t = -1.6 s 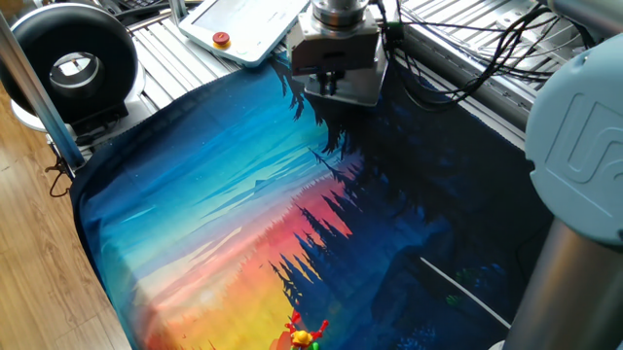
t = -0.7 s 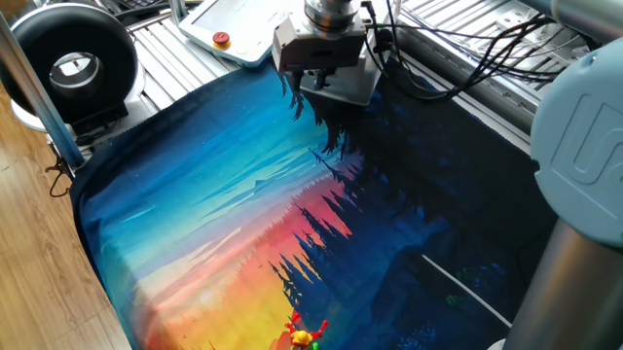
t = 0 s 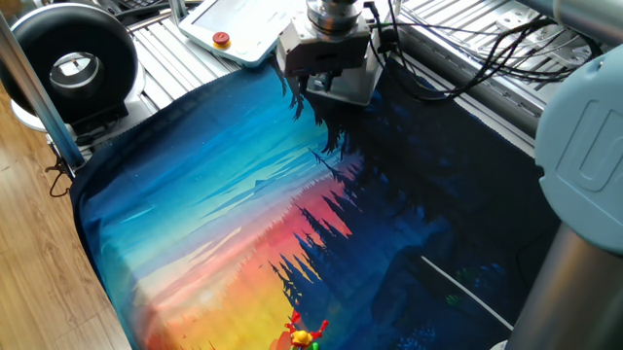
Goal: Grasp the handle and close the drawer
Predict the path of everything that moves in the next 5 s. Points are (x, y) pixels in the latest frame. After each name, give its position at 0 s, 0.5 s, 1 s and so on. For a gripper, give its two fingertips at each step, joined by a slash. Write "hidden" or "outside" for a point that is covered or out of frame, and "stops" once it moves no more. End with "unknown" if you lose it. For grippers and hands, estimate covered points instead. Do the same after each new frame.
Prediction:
gripper: (304, 90)/(326, 87) (304, 92)/(327, 92) (294, 84)/(317, 85) (291, 79)/(314, 80) (299, 81)/(321, 83) (304, 82)/(327, 83) (300, 79)/(322, 81) (299, 79)/(321, 81) (302, 81)/(313, 82) (304, 82)/(308, 83) (308, 80)/(311, 80)

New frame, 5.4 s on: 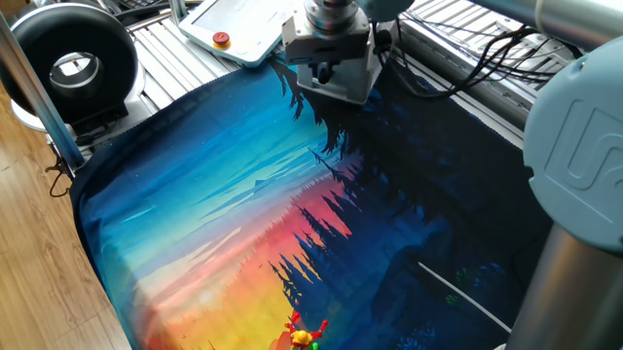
gripper: (321, 71)/(325, 71) (328, 61)/(331, 60) (324, 64)/(327, 64) (323, 72)/(326, 72) (318, 92)/(322, 92) (303, 94)/(307, 95) (296, 97)/(300, 98) (292, 103)/(296, 103) (286, 104)/(289, 105) (292, 104)/(296, 105) (309, 86)/(312, 86)

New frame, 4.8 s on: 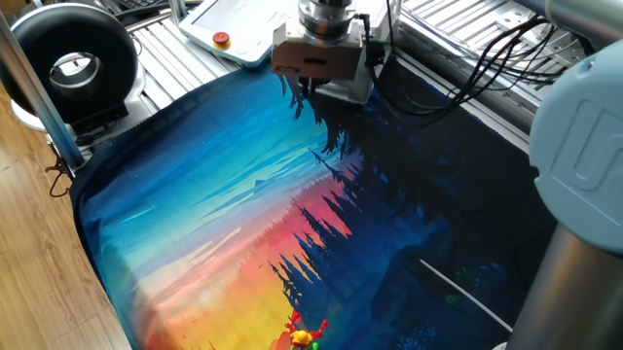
gripper: (305, 96)/(309, 97) (308, 77)/(311, 77) (305, 79)/(309, 80) (306, 85)/(310, 85) (305, 91)/(308, 91) (308, 86)/(312, 87) (315, 74)/(319, 74) (315, 65)/(326, 66) (311, 61)/(333, 62) (310, 58)/(332, 59) (313, 54)/(324, 55)

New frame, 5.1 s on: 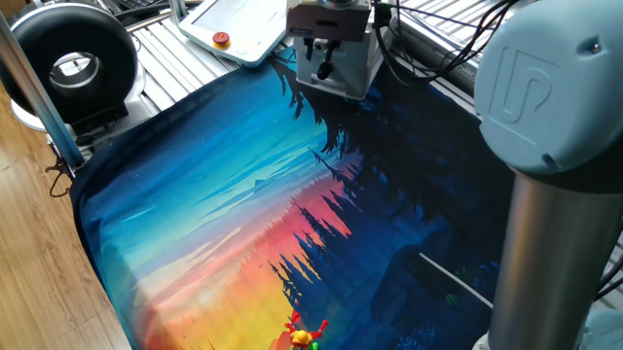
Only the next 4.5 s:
gripper: (313, 54)/(324, 55) (318, 51)/(322, 52) (324, 49)/(328, 50) (324, 47)/(327, 47) (312, 50)/(316, 50) (290, 58)/(311, 57) (284, 78)/(315, 76) (285, 97)/(317, 93) (304, 105)/(307, 105) (304, 110)/(307, 109)

